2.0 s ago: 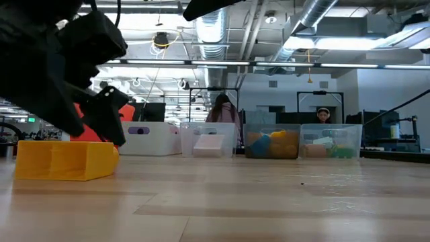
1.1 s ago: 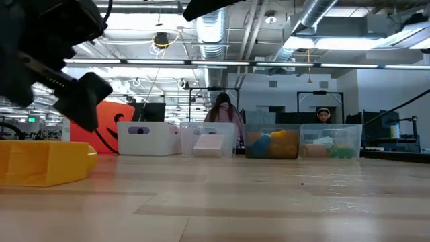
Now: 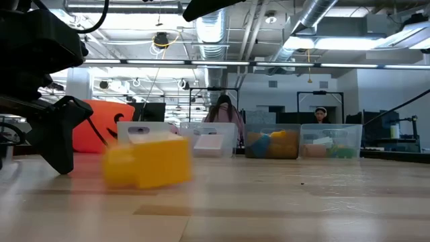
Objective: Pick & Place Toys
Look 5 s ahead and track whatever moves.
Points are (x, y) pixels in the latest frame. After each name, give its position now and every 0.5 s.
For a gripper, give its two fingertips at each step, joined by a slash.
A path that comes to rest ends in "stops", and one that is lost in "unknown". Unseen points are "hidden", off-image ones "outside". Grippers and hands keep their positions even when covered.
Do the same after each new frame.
yellow toy block: (147, 163) (179, 168) (179, 168) (179, 168) (171, 168) (167, 168) (157, 165) (127, 159) (99, 153) stops
robot's left gripper: (70, 174)/(3, 174) (70, 169)/(51, 169) (73, 159)/(58, 157) (73, 158)/(58, 157) (74, 158)/(58, 157) (73, 159)/(58, 157) (73, 159)/(58, 157) (73, 159)/(58, 157) (66, 131)/(51, 127) (58, 92)/(50, 88) (61, 92)/(46, 82)
robot's right gripper: outside/(188, 19) (152, 1)/(191, 21) (160, 93)/(189, 97) (181, 118)/(201, 127) (181, 140)/(194, 144) (174, 171)/(191, 164) (157, 162)/(178, 160) (166, 160)/(170, 160) (160, 156)/(168, 154) (106, 117)/(129, 118) (117, 121)/(130, 124)

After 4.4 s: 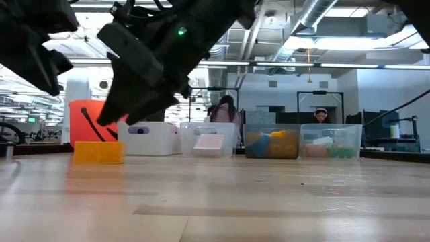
yellow toy block: (99, 153) (99, 153) (99, 153) (99, 153) (99, 153) (112, 138) (145, 102) (190, 77) (263, 100) (262, 130) (262, 130)
robot's left gripper: (61, 92)/(53, 88) (61, 92)/(47, 82) (62, 93)/(45, 81) (62, 93)/(45, 81) (62, 93)/(45, 81) (61, 92)/(45, 81) (61, 93)/(46, 81) (61, 93)/(47, 80) (62, 93)/(48, 80) (64, 91)/(51, 79) (83, 59)/(71, 35)
robot's right gripper: (109, 122)/(132, 123) (111, 119)/(126, 120) (115, 115)/(124, 116) (105, 113)/(118, 116) (104, 149)/(120, 146) (101, 155)/(117, 154) (98, 145)/(117, 151) (191, 73)/(209, 72) (258, 106)/(274, 98) (255, 123)/(275, 110) (289, 33)/(303, 24)

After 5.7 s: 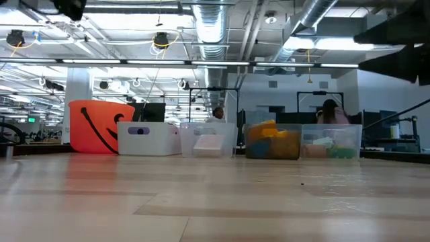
robot's left gripper: outside outside outside outside outside (85, 21)/outside (84, 31)/(58, 7) (84, 31)/(58, 7) (96, 11)/outside (105, 18)/outside (112, 33)/(104, 14)
robot's right gripper: (362, 34)/(362, 61) (293, 79)/(314, 93) (214, 76)/(212, 95) outside outside outside outside outside/(363, 5) (427, 8)/(364, 48) (404, 18)/(354, 53) (402, 20)/(353, 54)

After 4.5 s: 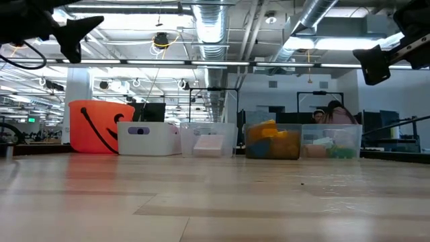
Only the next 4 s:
robot's left gripper: (105, 18)/outside (112, 33)/(104, 14) (113, 66)/(106, 53) stops
robot's right gripper: (404, 18)/(354, 53) (402, 20)/(353, 54) (387, 27)/(346, 58) (396, 23)/(351, 56) stops

